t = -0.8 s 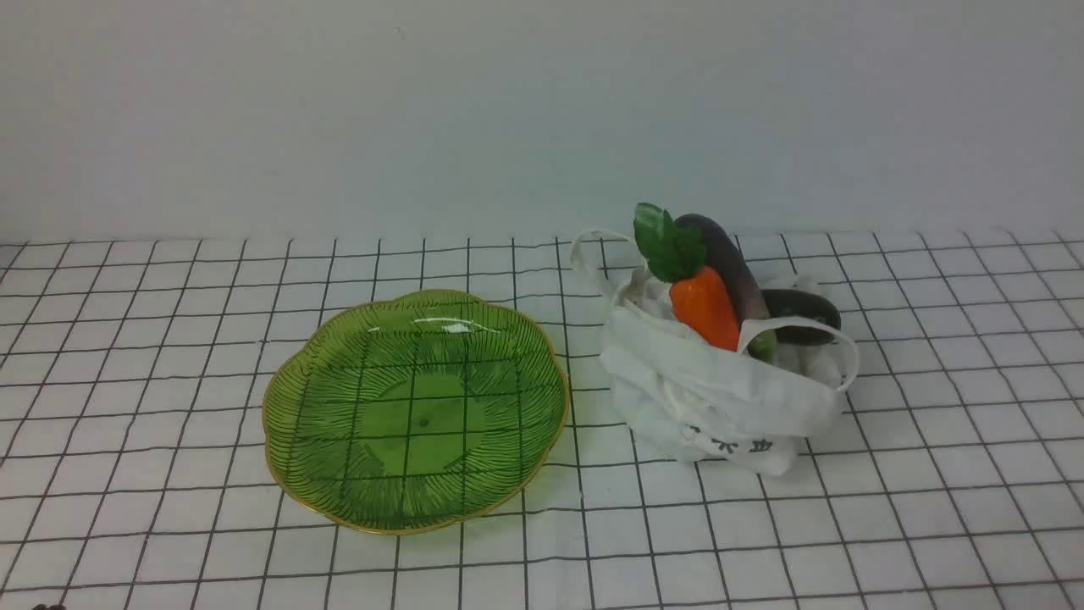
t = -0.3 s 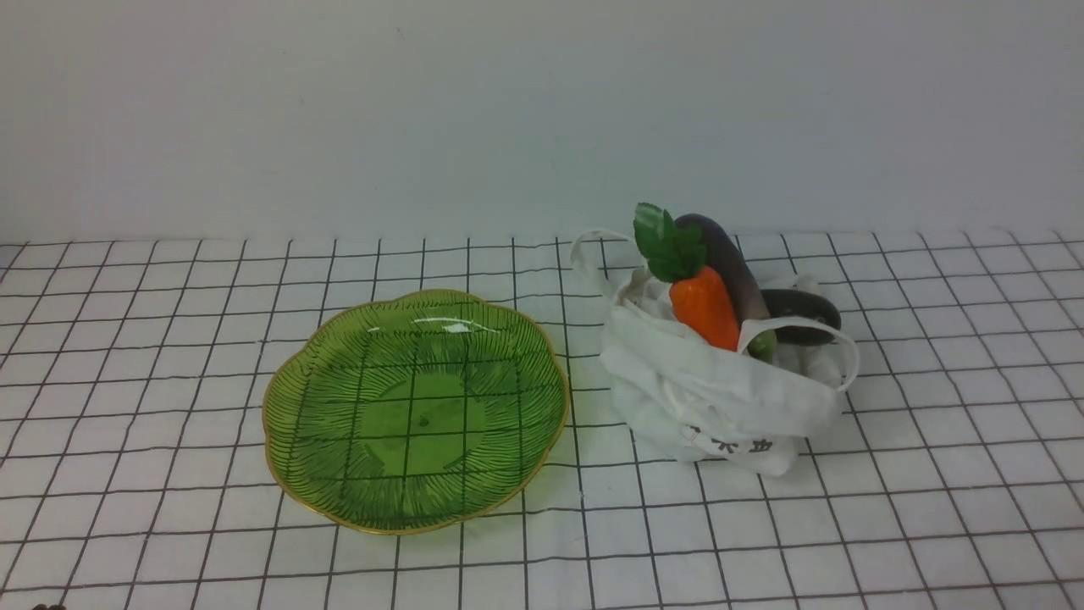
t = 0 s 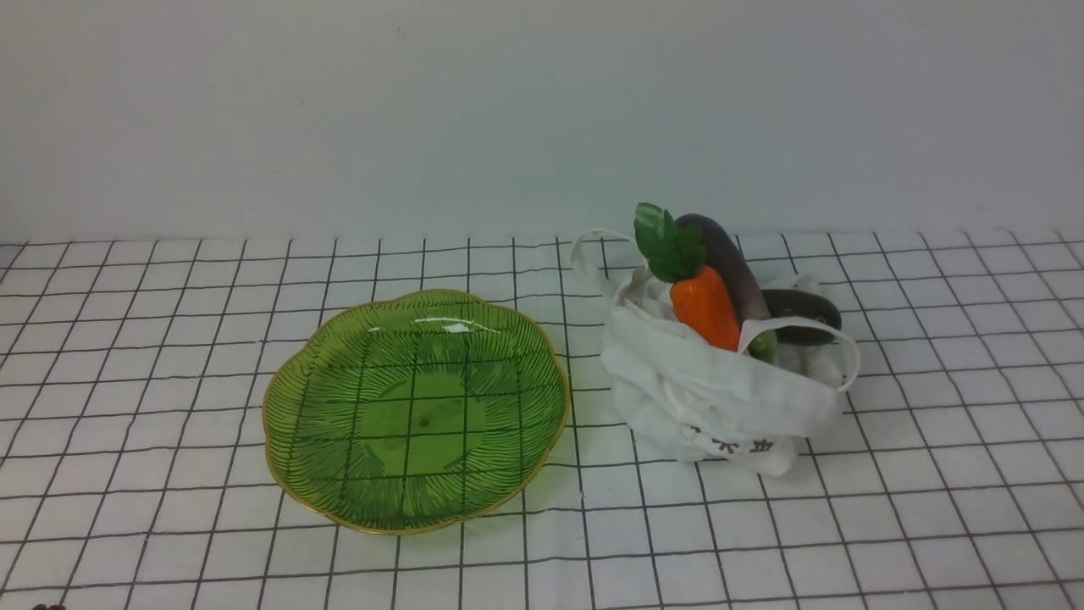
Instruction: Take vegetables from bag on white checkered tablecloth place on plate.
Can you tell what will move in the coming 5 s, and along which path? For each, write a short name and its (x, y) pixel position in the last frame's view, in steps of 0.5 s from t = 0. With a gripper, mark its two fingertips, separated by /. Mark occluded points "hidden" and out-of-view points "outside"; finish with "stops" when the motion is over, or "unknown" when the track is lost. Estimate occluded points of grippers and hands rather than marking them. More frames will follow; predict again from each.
orange carrot with green leaves: (701, 302) (701, 302) (701, 302) (701, 302) (701, 302) (701, 302) (707, 293) (700, 195) (524, 250) (401, 387) (386, 417)
robot's right gripper: outside outside outside (1032, 314)/(1032, 314) (772, 319)/(772, 319) (665, 276)/(709, 248) (678, 287)/(713, 265) (684, 156)/(724, 135) (463, 179)/(504, 165) (365, 355)/(416, 324) (486, 270)/(524, 247)

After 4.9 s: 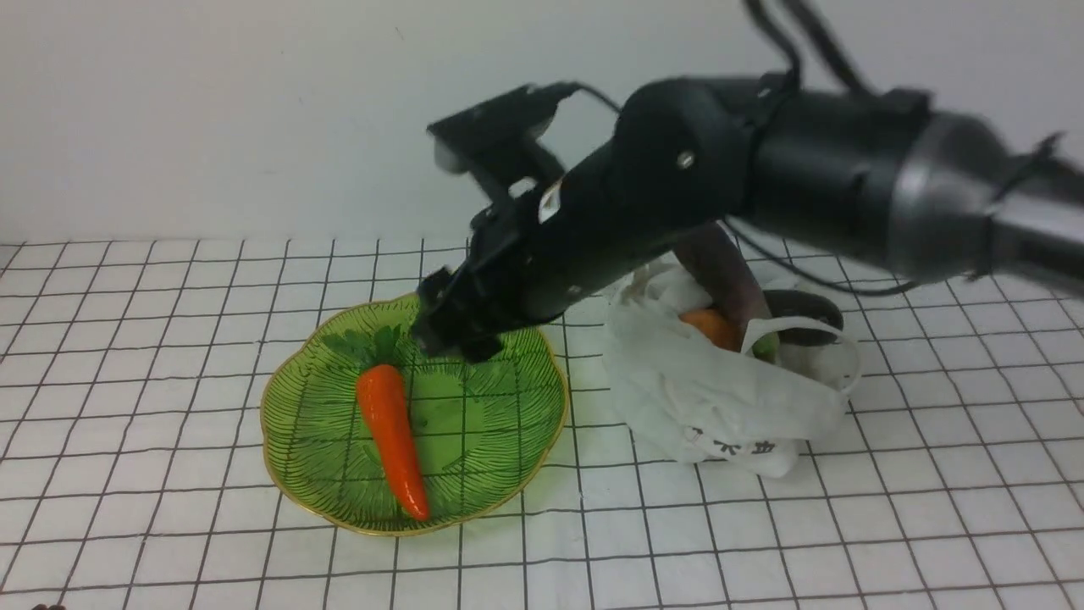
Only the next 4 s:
robot's right gripper: (421, 337)/(472, 301) outside outside outside outside outside outside stops

